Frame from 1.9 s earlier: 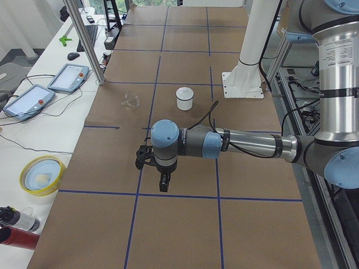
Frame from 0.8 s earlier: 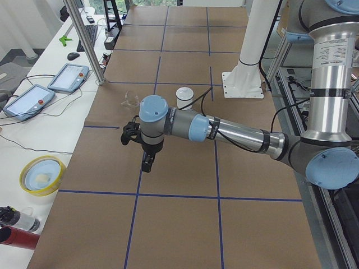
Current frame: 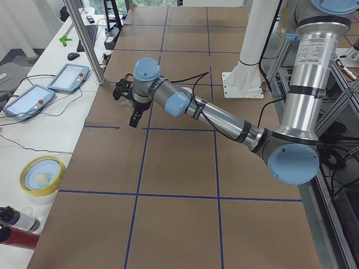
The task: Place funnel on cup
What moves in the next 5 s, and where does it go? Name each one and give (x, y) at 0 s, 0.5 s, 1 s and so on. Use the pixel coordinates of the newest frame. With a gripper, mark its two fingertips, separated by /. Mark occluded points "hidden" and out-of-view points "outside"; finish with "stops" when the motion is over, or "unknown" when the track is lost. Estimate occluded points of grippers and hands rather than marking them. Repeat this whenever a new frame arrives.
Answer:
white round lid: (185, 93) (185, 93) (185, 93) (185, 93) (185, 93) (185, 93) (184, 95) (183, 99) (183, 102) (184, 110) (187, 119)
robot's left gripper: (138, 123)/(145, 108) (161, 100)/(162, 87) (174, 90)/(173, 79) (181, 93)/(180, 83) (184, 93)/(183, 84) (184, 94)/(183, 87) (183, 91)/(182, 88) (181, 83)/(182, 78) (182, 99)/(183, 95) (183, 115)/(184, 111) (187, 119)/(187, 115)

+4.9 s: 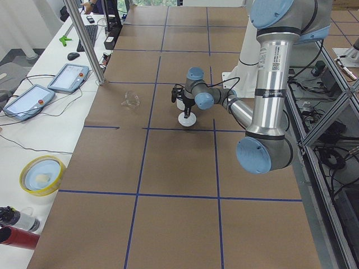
robot's left gripper: (186, 118)/(187, 114) (187, 120)/(187, 115) (187, 120)/(187, 116) (187, 121)/(187, 116) (185, 120)/(186, 109) (171, 103)/(168, 91) (155, 88)/(146, 76) (140, 91)/(130, 81) (136, 97)/(126, 88) (133, 98)/(125, 92) (130, 97)/(127, 94)

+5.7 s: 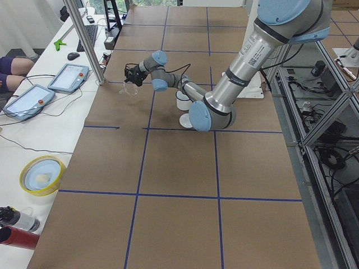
clear funnel: (130, 88) (146, 77) (162, 67) (171, 74) (180, 81) (182, 85) (183, 89) (184, 92) stops
robot's left gripper: (126, 82)/(126, 82) (133, 68)/(132, 67) (158, 59)/(158, 59) (179, 69)/(178, 69) (181, 75)/(180, 74) (180, 82)/(179, 82) (184, 85)/(184, 84) (185, 87)/(185, 86) (185, 88)/(184, 83) (175, 90)/(176, 80) (158, 115)/(165, 103)

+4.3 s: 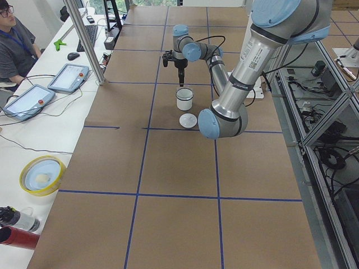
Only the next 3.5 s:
robot's left gripper: (182, 87)/(181, 78) (165, 102)/(170, 90) (150, 148)/(160, 134) (159, 194)/(166, 175) (165, 199)/(170, 179) stops

